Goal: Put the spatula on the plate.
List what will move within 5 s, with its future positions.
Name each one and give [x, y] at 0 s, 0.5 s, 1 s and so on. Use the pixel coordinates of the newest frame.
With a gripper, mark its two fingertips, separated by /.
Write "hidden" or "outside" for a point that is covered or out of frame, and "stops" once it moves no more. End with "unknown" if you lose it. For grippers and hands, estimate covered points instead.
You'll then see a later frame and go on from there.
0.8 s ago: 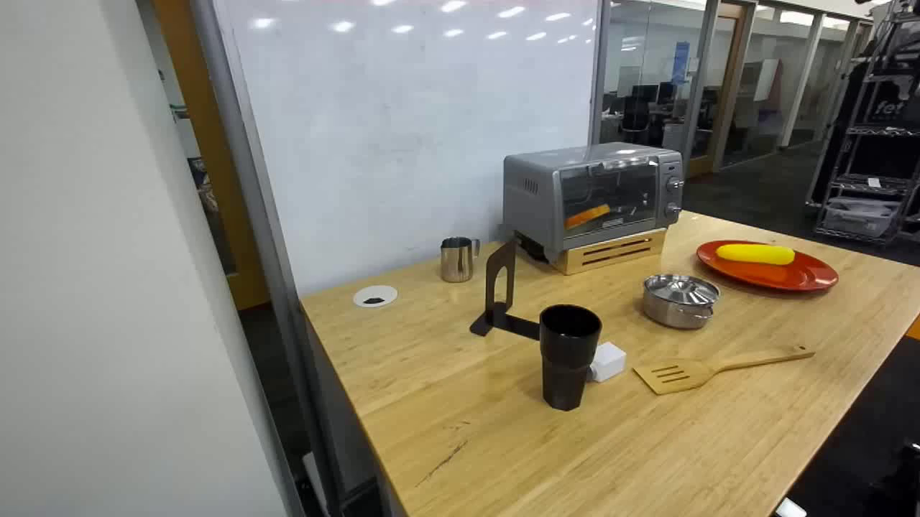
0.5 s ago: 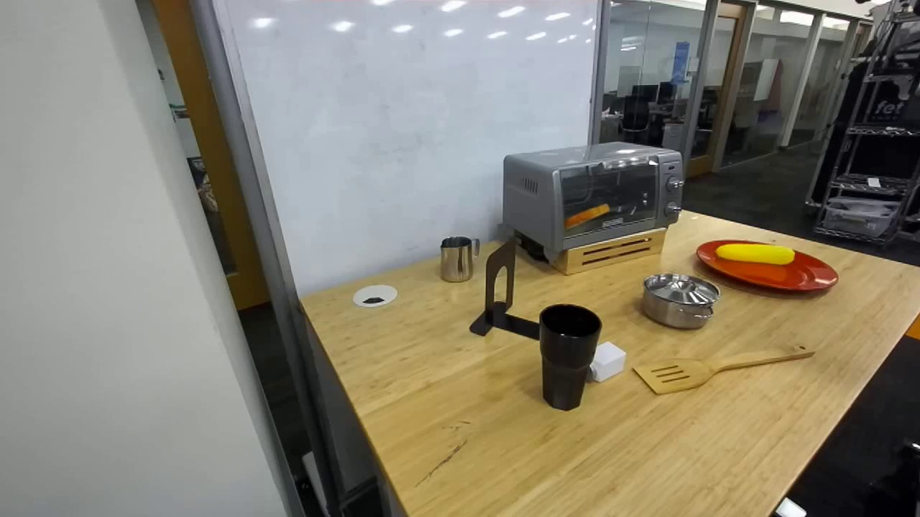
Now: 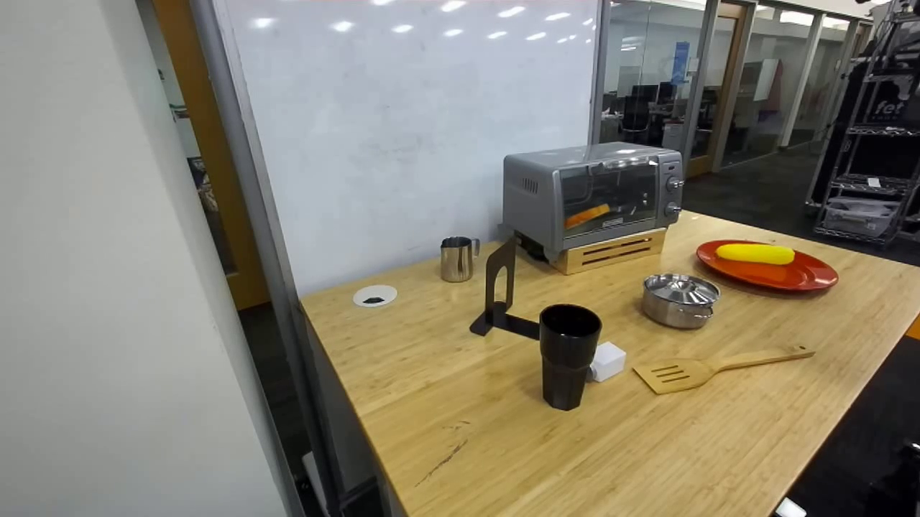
wooden slotted spatula: [717, 366] [717, 366] [717, 366] [717, 366] [717, 366] [717, 366] [717, 366] [717, 366] [717, 366] [715, 360] [721, 322]
gripper: [905, 127]/[911, 123] [891, 152]/[900, 144] [827, 234]/[845, 240] [785, 288]/[807, 314] [785, 311]/[815, 341] [782, 310]/[814, 340] [754, 315]/[799, 349] [739, 330]/[788, 366] [747, 346]/[778, 367] [756, 353]/[770, 364] [755, 333]/[766, 343]

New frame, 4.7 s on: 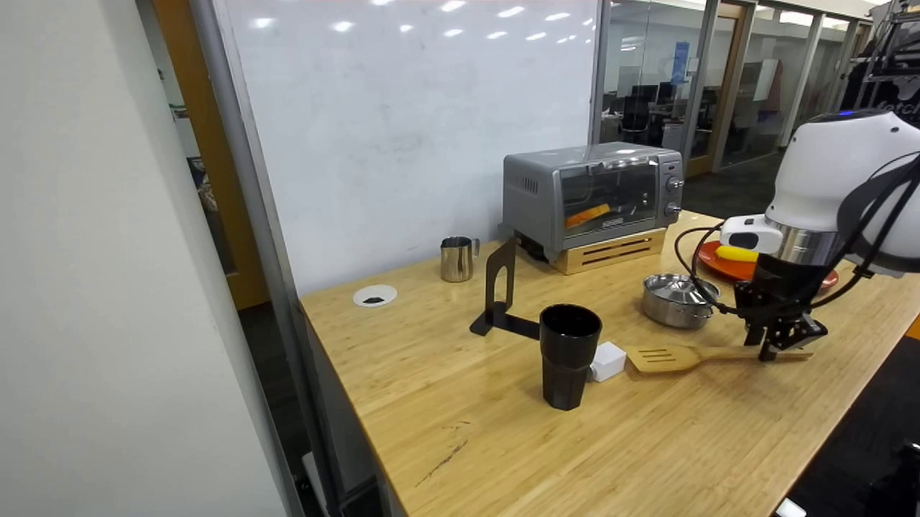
wooden slotted spatula: [713, 355] [727, 294] [742, 233] [772, 212] [768, 225] [756, 251] [749, 268] [757, 279] [772, 291] [779, 297] [779, 299]
gripper: [752, 349]/[764, 359] [760, 308]/[770, 318] [784, 251]/[786, 258] [809, 233]/[804, 235] [797, 249]/[786, 249] [776, 272]/[762, 268] [756, 292]/[741, 288] [765, 299]/[750, 294] [783, 314]/[766, 310] [794, 313]/[776, 311] [806, 297]/[758, 296]

